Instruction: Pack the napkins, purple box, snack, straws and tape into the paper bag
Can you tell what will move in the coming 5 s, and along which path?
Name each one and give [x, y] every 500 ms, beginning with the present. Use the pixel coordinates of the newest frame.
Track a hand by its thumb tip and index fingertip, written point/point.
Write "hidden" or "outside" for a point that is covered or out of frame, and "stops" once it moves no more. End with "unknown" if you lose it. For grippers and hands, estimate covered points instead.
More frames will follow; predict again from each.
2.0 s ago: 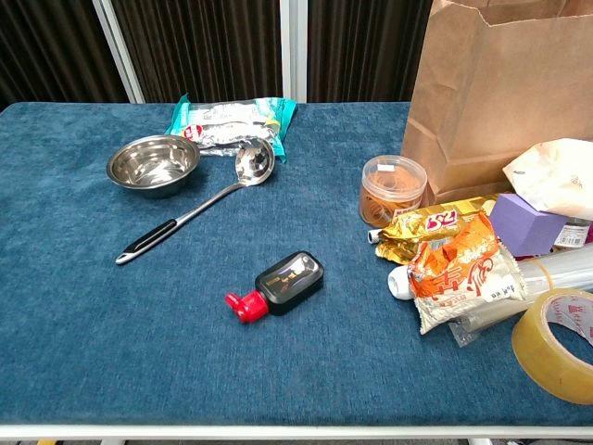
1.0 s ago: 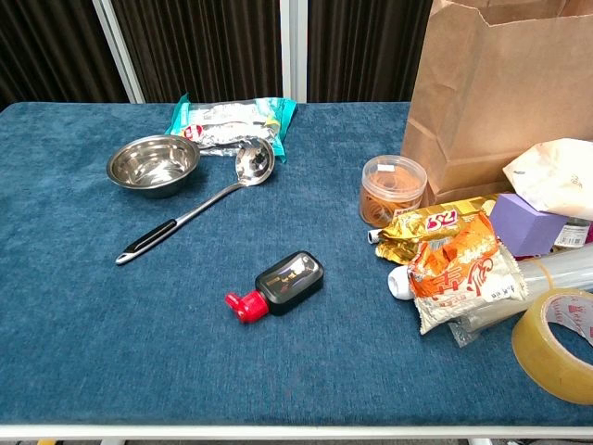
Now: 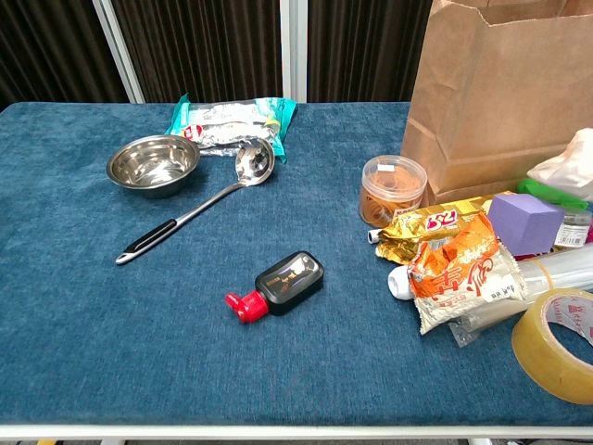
right robot hand: outside outside outside outside outside outside outside [591, 199]/[566, 142] [574, 249]/[523, 181] [539, 253]/[495, 185] [536, 252]/[512, 203]

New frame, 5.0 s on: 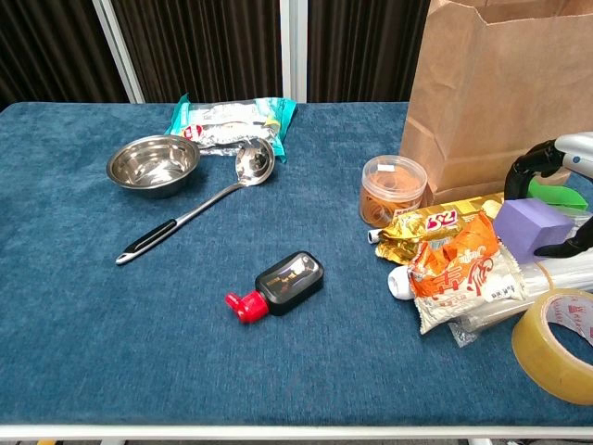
purple box: [532, 229] [533, 205] [521, 0] hidden hidden [545, 13] hidden hidden hidden hidden hidden
right robot hand: [536, 252]/[512, 203] [537, 229]/[519, 179] outside outside outside outside outside [438, 38]/[398, 0] [499, 220]/[415, 154] [503, 274]/[404, 197] [493, 294]/[399, 223]

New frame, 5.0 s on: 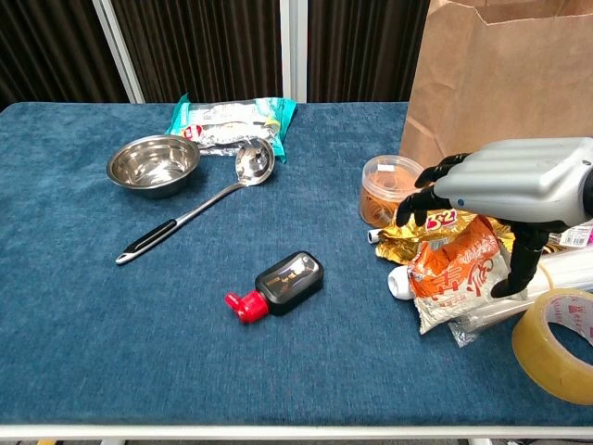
orange and white snack packet: [462, 274] [462, 274] [450, 258] [412, 144] hidden hidden hidden hidden hidden hidden hidden
right robot hand: [493, 294]/[399, 223] [492, 297]/[422, 244] [472, 270]/[426, 223] [441, 161]/[398, 100] outside outside outside outside [509, 28]/[463, 0] [576, 182]/[534, 122] [591, 226]/[566, 155]

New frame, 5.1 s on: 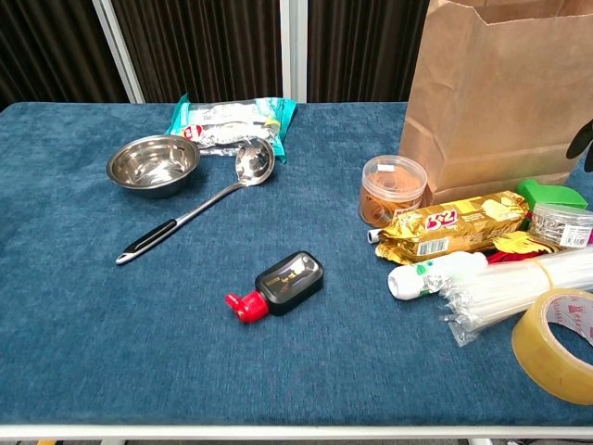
clear tub of paper clips: [562, 225] [562, 225] [562, 225] [562, 225] [561, 222] [560, 221] [565, 211] [566, 214] [568, 219] [569, 224] [570, 224]
right robot hand: [591, 227]/[569, 156] [591, 236]/[564, 166] [586, 249]/[553, 177] [569, 253]/[539, 184] [562, 250]/[533, 185] [564, 243]/[537, 172] [573, 227]/[550, 155] [577, 230]/[556, 166] [578, 232]/[555, 167] [581, 226]/[558, 161] [582, 246]/[555, 178]

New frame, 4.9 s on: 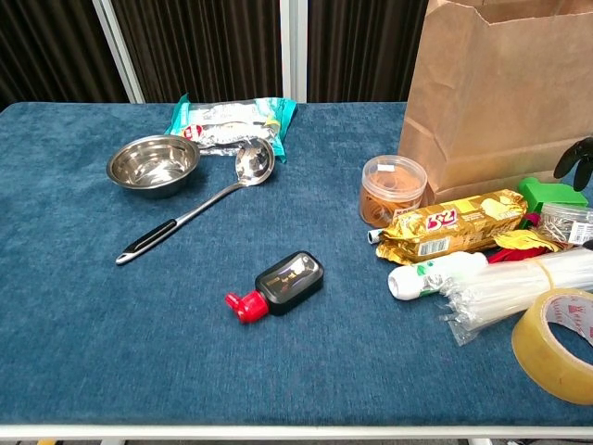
clear tub of paper clips: [570, 224] [570, 224] [568, 223] [569, 212] [570, 210] [568, 199] [553, 94] hidden hidden hidden hidden
right robot hand: [584, 245]/[557, 176] [578, 250]/[549, 185] [569, 247]/[544, 185] [572, 229]/[552, 176] [569, 226]/[556, 187] [568, 216]/[557, 180] [565, 105]/[547, 80] outside outside outside outside

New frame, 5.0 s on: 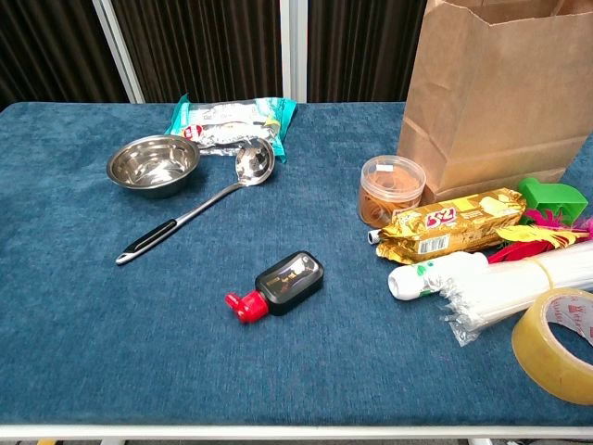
bundle of wrapped straws: [530, 287] [530, 287] [530, 287] [530, 287] [530, 287] [530, 286] [533, 260] [537, 199] [528, 9] hidden hidden
right robot hand: outside [587, 191]/[522, 130] [591, 240]/[563, 174] [591, 285]/[569, 220] [591, 293]/[547, 233] [588, 291]/[543, 241] [584, 264]/[559, 226] [591, 204]/[579, 169] [532, 15]/[519, 0] outside outside

